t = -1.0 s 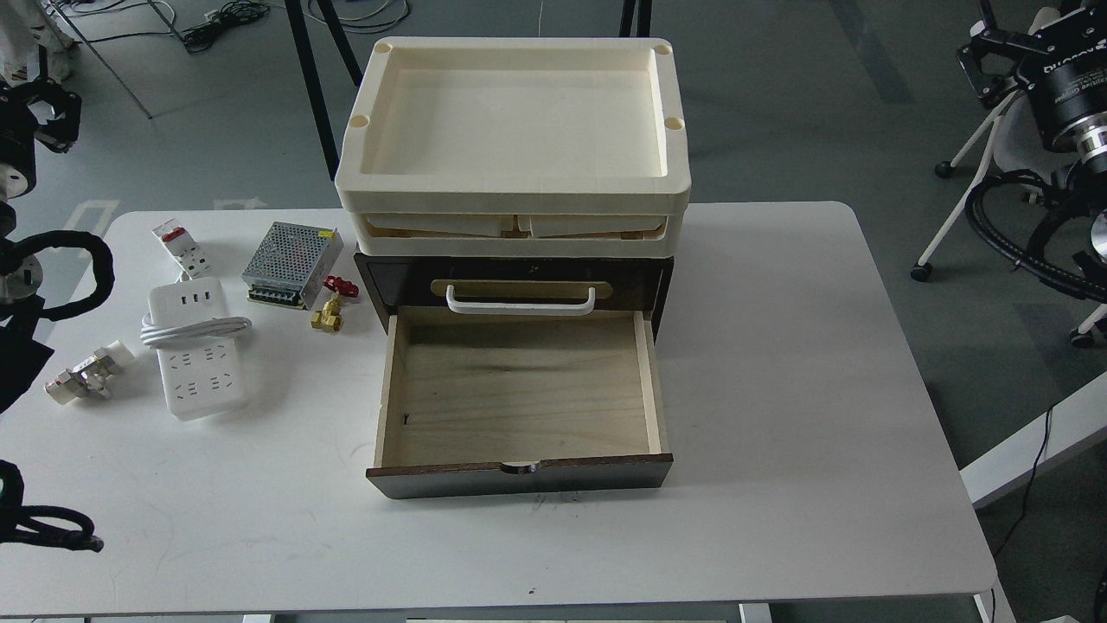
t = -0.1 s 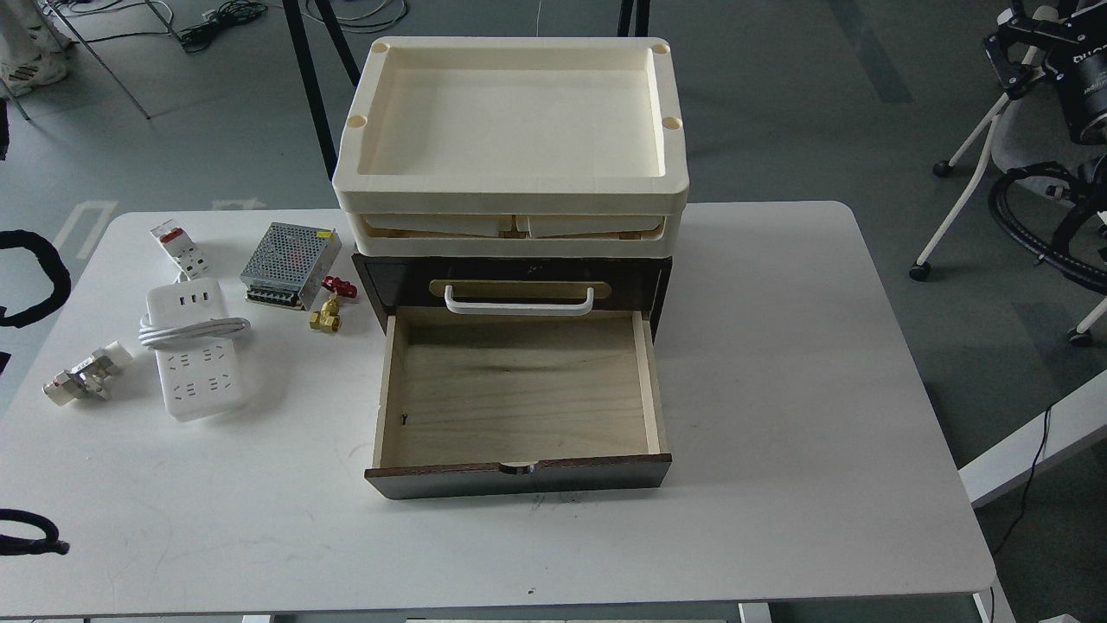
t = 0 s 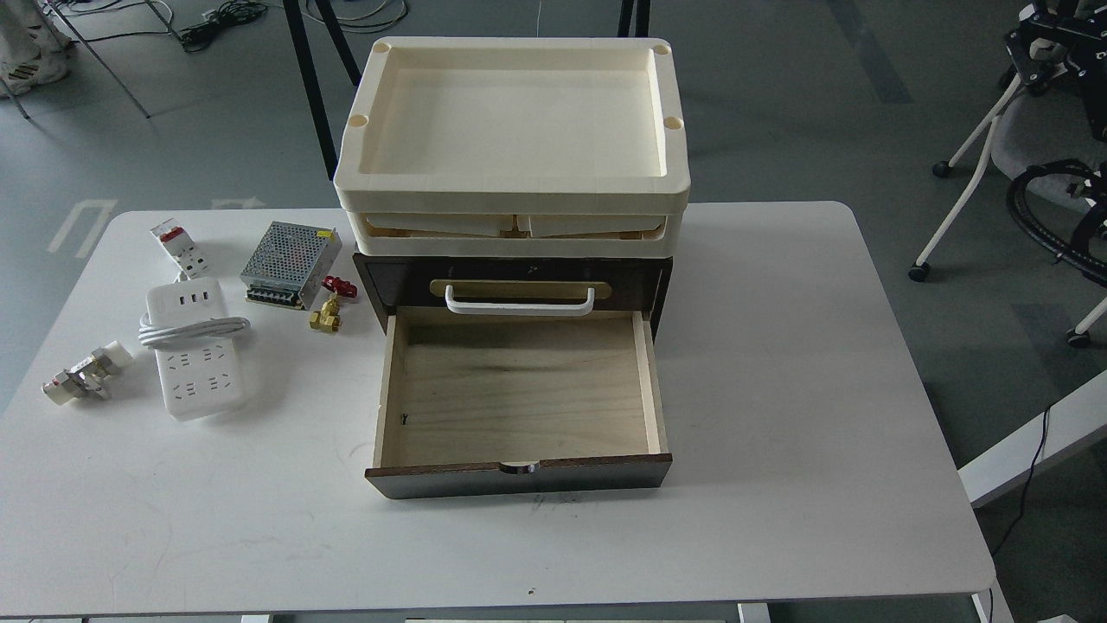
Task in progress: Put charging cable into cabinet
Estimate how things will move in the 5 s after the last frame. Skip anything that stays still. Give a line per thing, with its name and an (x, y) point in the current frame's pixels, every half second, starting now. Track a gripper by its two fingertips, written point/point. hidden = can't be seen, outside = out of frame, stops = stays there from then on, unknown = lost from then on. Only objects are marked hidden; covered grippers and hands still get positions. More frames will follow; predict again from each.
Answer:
white power strip with coiled cable: (195, 348) (195, 348) (195, 348) (195, 348) (195, 348) (195, 348) (194, 347) (193, 347) (197, 343) (207, 337) (215, 334)
robot's left gripper: outside outside outside (81, 354)/(8, 307) (216, 324)/(159, 286) (235, 345)/(182, 315) (226, 336)/(176, 307) (191, 344)/(145, 311) (191, 348)/(152, 315) (205, 330)/(174, 302) (202, 314)/(201, 314)
robot's right gripper: outside outside outside/(1087, 25) outside/(1088, 45) outside/(1071, 54) outside/(1071, 68) outside/(1070, 76) outside/(1068, 93) outside/(1068, 97) outside/(1067, 104) outside/(1073, 107)

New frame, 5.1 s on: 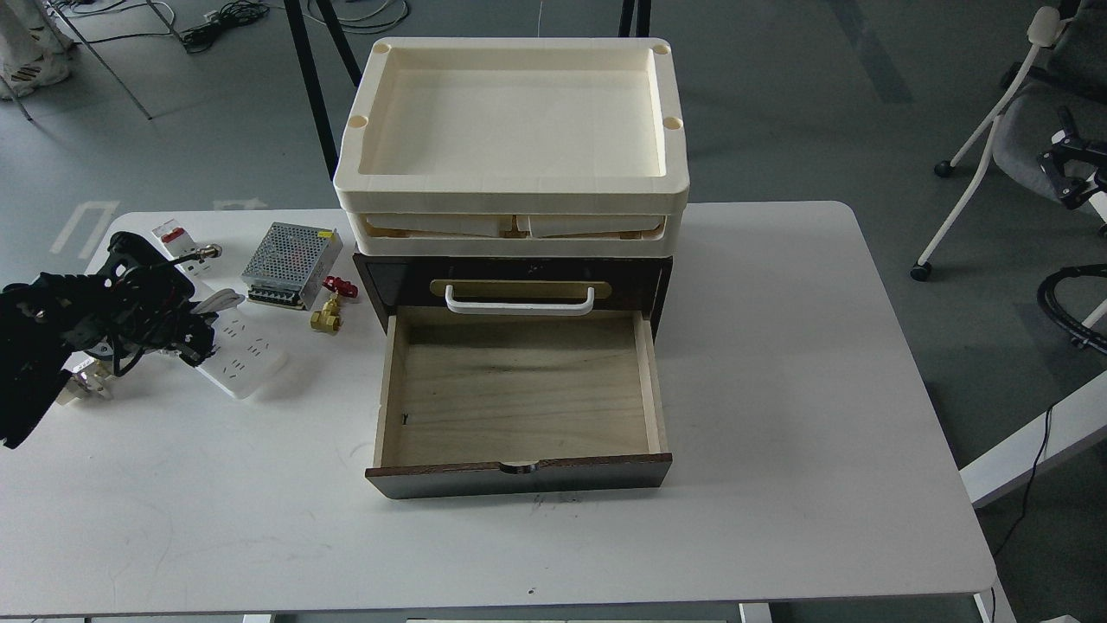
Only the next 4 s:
white power strip with coiled cable: (216, 334) (160, 311) (85, 284) (293, 385) (461, 368) (465, 364) (485, 379) (506, 396) (524, 410)
robot's left gripper: (204, 310)/(204, 310) (140, 240)/(140, 240) (50, 253)/(50, 253) (256, 361)/(256, 361) (441, 344)/(441, 344) (434, 347)/(434, 347) (434, 341)/(429, 344) (438, 359)/(421, 370) (420, 334)/(393, 356)
robot's right gripper: outside/(1073, 109) outside/(1082, 113) outside/(1103, 110) outside/(1100, 116) outside/(1104, 130) outside outside outside outside

